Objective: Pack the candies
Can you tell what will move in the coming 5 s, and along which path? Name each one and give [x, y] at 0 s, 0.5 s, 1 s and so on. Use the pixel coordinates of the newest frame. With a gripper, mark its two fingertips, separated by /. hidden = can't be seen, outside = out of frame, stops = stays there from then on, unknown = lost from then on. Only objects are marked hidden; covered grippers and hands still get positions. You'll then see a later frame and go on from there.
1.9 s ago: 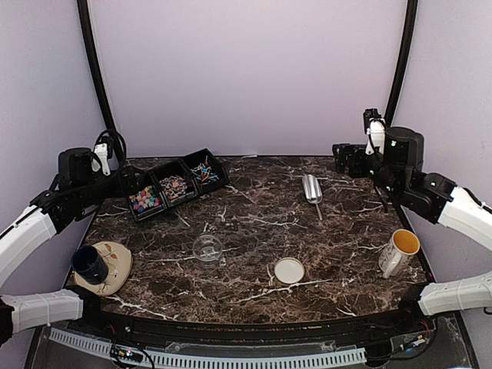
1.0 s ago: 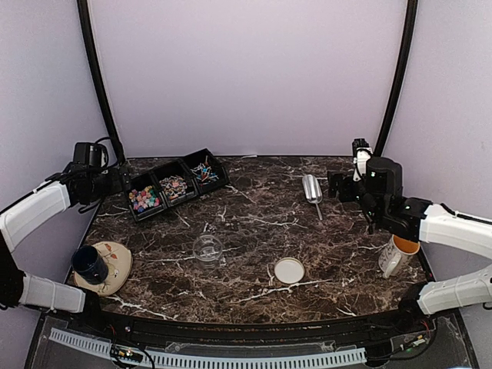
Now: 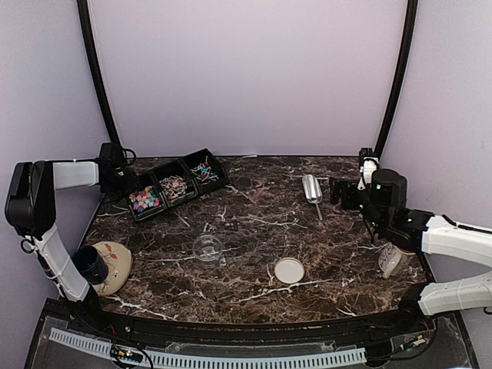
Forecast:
black three-compartment candy bin: [175, 186] [178, 185] [190, 190] [198, 196] [209, 204] [213, 207] stops
portion of colorful star candies: [145, 200] [148, 199] [156, 201] [163, 207] [173, 214] [177, 219] [179, 221] [179, 221] [179, 221] hidden hidden
robot's left gripper: [124, 196]/[139, 187] [132, 197]/[138, 193] [139, 196]/[141, 195] [146, 204]/[148, 202] [156, 211]/[158, 210] [157, 217]/[161, 214] [154, 211]/[164, 204] [169, 218]/[190, 211] [189, 227]/[215, 225] [190, 236]/[217, 237] [190, 247]/[217, 249]
robot's right gripper: [330, 178]/[360, 179] [328, 180]/[358, 181] [326, 183]/[356, 183] [325, 183]/[355, 183] [325, 183]/[355, 183] [325, 183]/[355, 183] [324, 185]/[354, 185] [320, 192]/[349, 189] stops

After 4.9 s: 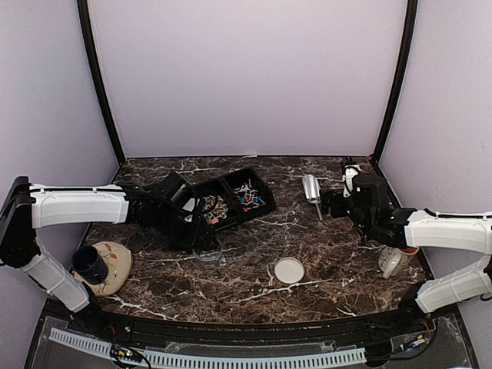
clear round jar: [208, 251] [222, 251] [236, 251] [248, 251] [248, 251] [248, 251] [248, 251] [248, 252] [255, 258] [260, 264] [261, 264]
robot's left gripper: [190, 245]/[217, 247] [198, 249]/[225, 250] [232, 243]/[257, 244] [219, 208]/[246, 213] [188, 197]/[214, 200] [210, 215]/[233, 216] [224, 223]/[247, 226] [236, 232]/[258, 236] [248, 243]/[268, 249] [258, 248]/[277, 255] [239, 215]/[262, 221]
robot's right gripper: [320, 191]/[350, 188] [321, 190]/[351, 187] [320, 191]/[350, 188] [313, 198]/[338, 193] [305, 205]/[320, 202] [306, 207]/[314, 206] [303, 205]/[315, 204] [314, 204]/[328, 202] [314, 210]/[326, 209] [314, 209]/[321, 209] [317, 209]/[320, 208]

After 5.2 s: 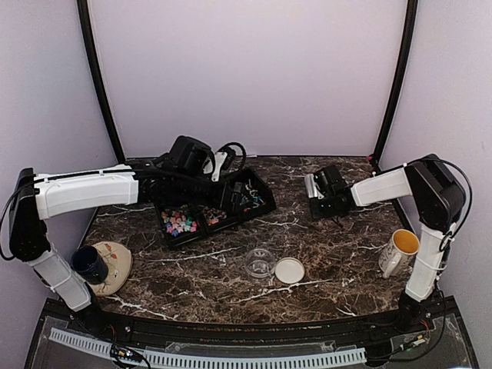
metal scoop: [313, 191] [283, 175] [261, 196] [244, 210] [237, 215] [234, 217] [236, 219] [237, 219] [235, 219] [237, 219] [243, 211]
robot's left gripper: [228, 198]/[253, 202] [212, 186]/[238, 191] [211, 187]/[231, 189] [219, 201]/[232, 202] [224, 212]/[231, 211] [224, 215]/[225, 215] [226, 217]/[226, 217] [228, 219]/[228, 219] [228, 219]/[228, 219] [228, 220]/[228, 219] [217, 209]/[223, 206]
robot's right gripper: [317, 209]/[320, 208] [292, 192]/[294, 191] [276, 220]/[278, 217] [266, 225]/[268, 221] [260, 228]/[261, 225] [259, 228]/[261, 224] [263, 232]/[269, 218] [260, 232]/[266, 219] [256, 230]/[259, 223] [257, 231]/[258, 227] [261, 225]/[263, 221]

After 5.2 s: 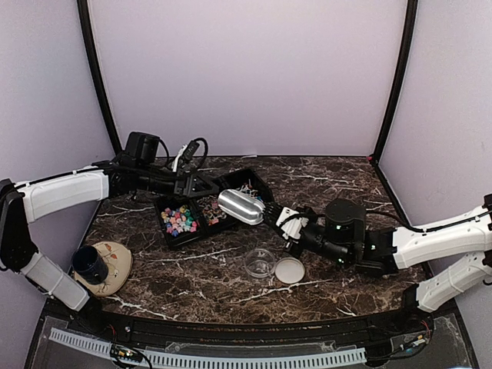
black three-compartment candy bin: [215, 208] [215, 208] [215, 208] [215, 208] [215, 208] [217, 209] [220, 209] [221, 205] [222, 201] [223, 201] [219, 206]
metal scoop: [244, 208] [264, 194] [270, 192] [272, 193] [272, 193] [271, 194] [271, 193] [269, 190] [266, 186] [256, 171] [246, 189]
portion of colorful star candies: [179, 221] [179, 221] [179, 221] [179, 221] [180, 222] [184, 225] [194, 227] [202, 225] [210, 223] [219, 222] [215, 228]
robot's left gripper: [208, 195]/[217, 190] [179, 171]/[196, 170] [175, 177]/[191, 184] [171, 185]/[184, 194] [169, 197]/[178, 203] [176, 208]/[180, 211] [178, 215]/[183, 218] [182, 219]/[183, 219] [188, 221]/[189, 221] [201, 230]/[203, 230] [194, 232]/[196, 231]
robot's right gripper: [265, 220]/[267, 217] [281, 208]/[283, 206] [285, 208]/[287, 205] [287, 208]/[290, 206] [286, 209]/[289, 207] [286, 210]/[288, 207] [285, 211]/[288, 208] [285, 211]/[287, 208] [285, 211]/[287, 209] [270, 176]/[272, 174] [264, 193]/[266, 190]

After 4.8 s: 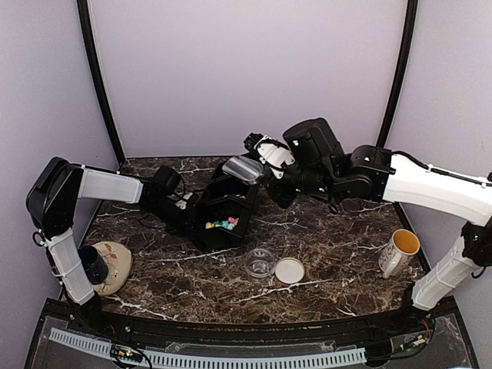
black three-compartment candy bin: [224, 204] [215, 208] [213, 213] [212, 211] [212, 208] [211, 208] [211, 208] [209, 208] [204, 204] [203, 203] [210, 207]
metal scoop: [247, 171] [246, 209] [238, 229] [224, 239] [218, 237] [215, 236] [214, 236] [213, 235] [209, 234] stops
portion of colorful star candies: [222, 224] [207, 232] [202, 237] [200, 236] [196, 235] [194, 235] [194, 234] [193, 235] [187, 232] [185, 231] [192, 233]
robot's left gripper: [202, 234]/[203, 233] [186, 234]/[188, 235] [181, 235]/[183, 236] [180, 231]/[181, 232] [181, 228]/[182, 228] [175, 228]/[176, 228] [176, 228]/[177, 228] [177, 229]/[179, 230] [173, 229]/[175, 230] [170, 226]/[171, 226] [180, 235]/[181, 235]
robot's right gripper: [261, 180]/[264, 177] [260, 214]/[262, 211] [250, 230]/[252, 226] [236, 239]/[237, 236] [225, 238]/[226, 235] [222, 240]/[223, 237] [228, 239]/[230, 236] [225, 239]/[226, 236] [221, 239]/[222, 236] [217, 237]/[219, 234] [222, 239]/[223, 236]

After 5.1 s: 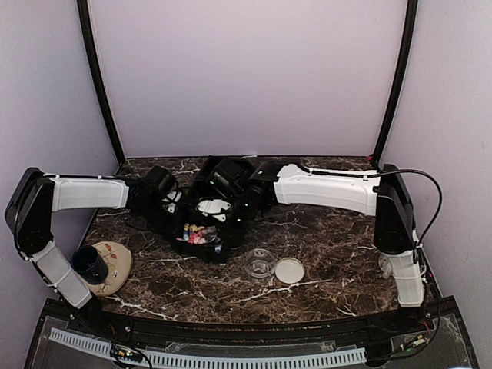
black three-compartment candy bin: [214, 209] [207, 205] [204, 199] stops
metal scoop: [208, 235] [195, 229] [192, 229] [199, 225] [206, 222] [224, 218] [246, 215] [272, 226] [283, 242] [283, 250] [280, 256]
portion of colorful star candies: [195, 234] [190, 230] [189, 228] [197, 224] [207, 222] [226, 220] [248, 215] [275, 226] [286, 243] [284, 250] [275, 257]
robot's left gripper: [181, 234]/[183, 234] [175, 230]/[177, 231] [172, 225]/[174, 226] stops
robot's right gripper: [223, 236]/[224, 234] [210, 235]/[211, 233] [210, 238]/[212, 236] [216, 235]/[218, 233] [221, 236]/[223, 234] [241, 231]/[242, 229] [261, 230]/[263, 227] [294, 234]/[296, 231] [303, 253]/[305, 250] [303, 259]/[304, 256] [301, 263]/[302, 260]

